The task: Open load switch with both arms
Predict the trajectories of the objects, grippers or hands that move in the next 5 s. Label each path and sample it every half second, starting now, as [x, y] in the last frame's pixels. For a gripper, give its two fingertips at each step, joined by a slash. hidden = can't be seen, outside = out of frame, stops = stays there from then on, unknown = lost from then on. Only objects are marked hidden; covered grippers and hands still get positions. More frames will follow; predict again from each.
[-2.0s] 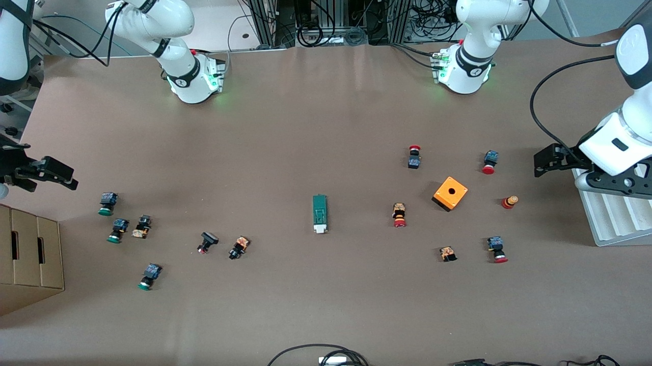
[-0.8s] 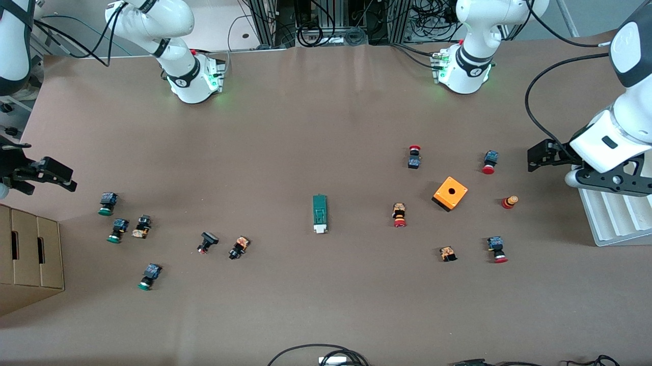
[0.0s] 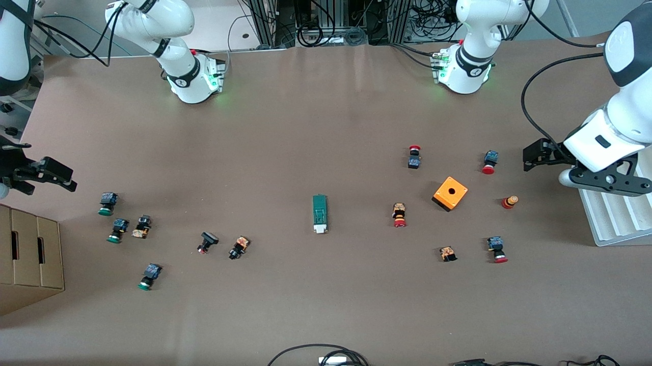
robot's left gripper: [526, 168]/[568, 175] [526, 169]/[568, 175] [525, 170]/[567, 175] [521, 170]/[563, 175] [514, 172]/[556, 177] [458, 180]/[497, 178] [426, 186]/[464, 182] [388, 182]/[423, 176] [361, 199]/[394, 191] [326, 200]/[356, 192] [310, 199]/[339, 195]

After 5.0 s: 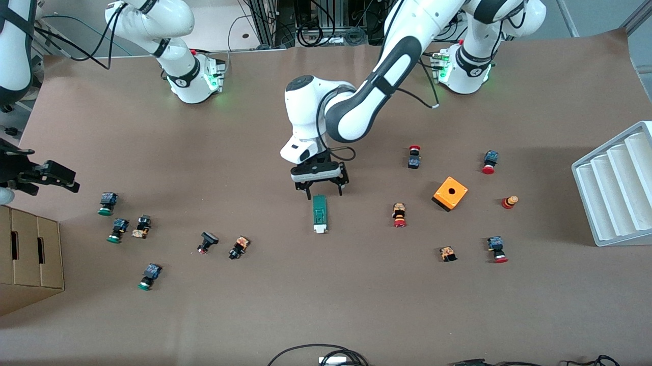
robot's left gripper: [310, 199]/[339, 195] [307, 206]/[336, 203] [290, 188]/[317, 185] [303, 198]/[328, 193] [300, 195]/[326, 190] [307, 197]/[332, 191] stops
robot's right gripper: [39, 192]/[77, 189] [48, 190]/[85, 186] [56, 193]/[92, 188] [73, 195]/[106, 193] [115, 193]/[145, 200] [167, 201]/[192, 221] [227, 202]/[243, 228] [259, 204]/[267, 233] [282, 215]/[284, 245] [309, 217]/[306, 246] [321, 218]/[316, 244]

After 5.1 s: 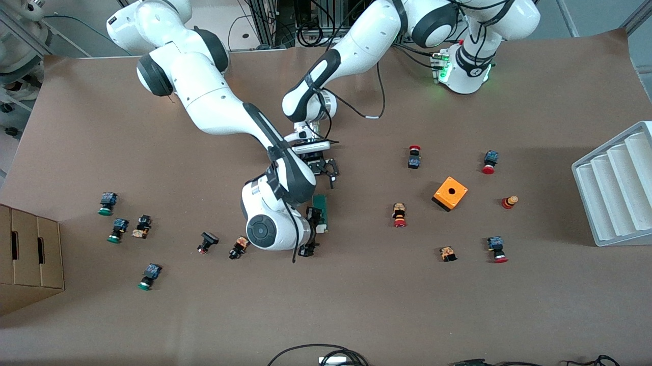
robot's right gripper: [322, 221]/[317, 244] [323, 224]/[319, 241] [325, 223]/[321, 240] [325, 223]/[321, 238] [325, 224]/[321, 238] [325, 225]/[322, 236] [324, 224]/[321, 235] [322, 226]/[320, 234] [322, 226]/[320, 233] [323, 220]/[321, 227] [324, 216]/[323, 223]

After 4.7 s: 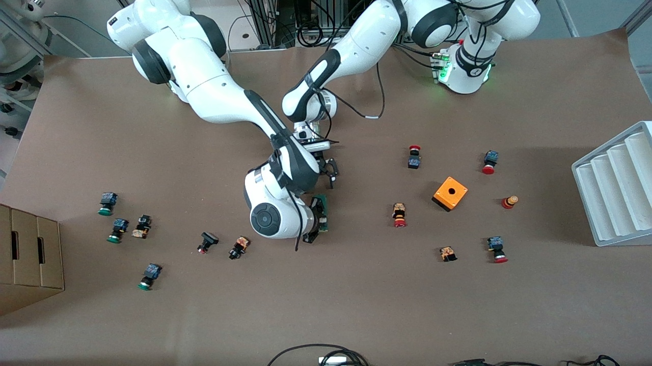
robot's right gripper: [324, 217]/[322, 225] [326, 214]/[324, 222] [326, 210]/[325, 217] [326, 207]/[325, 214] [325, 202]/[324, 209] [324, 198]/[323, 205] [323, 196]/[322, 203] [322, 197]/[321, 203] [320, 198]/[319, 208] [293, 203]/[292, 231] [239, 201]/[244, 232]

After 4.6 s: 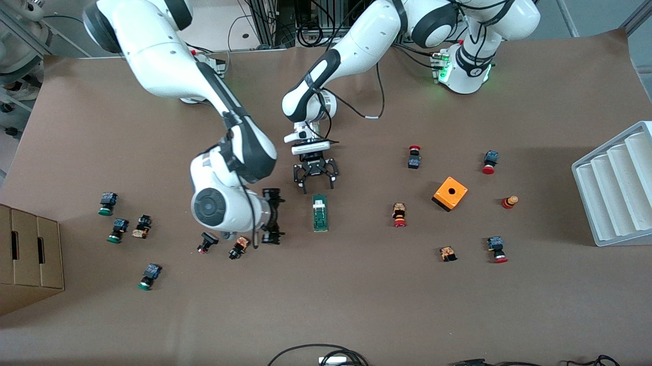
robot's left gripper: [306, 195]/[331, 190] [306, 195]/[331, 190] [305, 193]/[329, 187] [306, 194]/[331, 186] [305, 196]/[332, 187] [313, 197]/[342, 191] [332, 200]/[366, 196] [368, 197]/[406, 198] [412, 194]/[453, 199] [466, 187]/[508, 199] [509, 182]/[553, 196]
robot's right gripper: [281, 204]/[281, 234] [228, 200]/[235, 230] [174, 189]/[191, 213] [128, 183]/[153, 198] [95, 184]/[125, 192] [73, 182]/[106, 185] [64, 184]/[98, 186] [62, 185]/[96, 187] [56, 185]/[91, 187] [50, 187]/[86, 187] [50, 188]/[86, 189]

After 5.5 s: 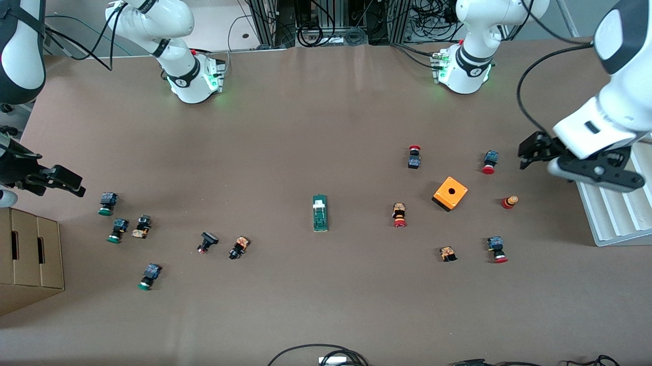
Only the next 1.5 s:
robot's left gripper: [523, 167]/[566, 179] [537, 159]/[580, 172] stops

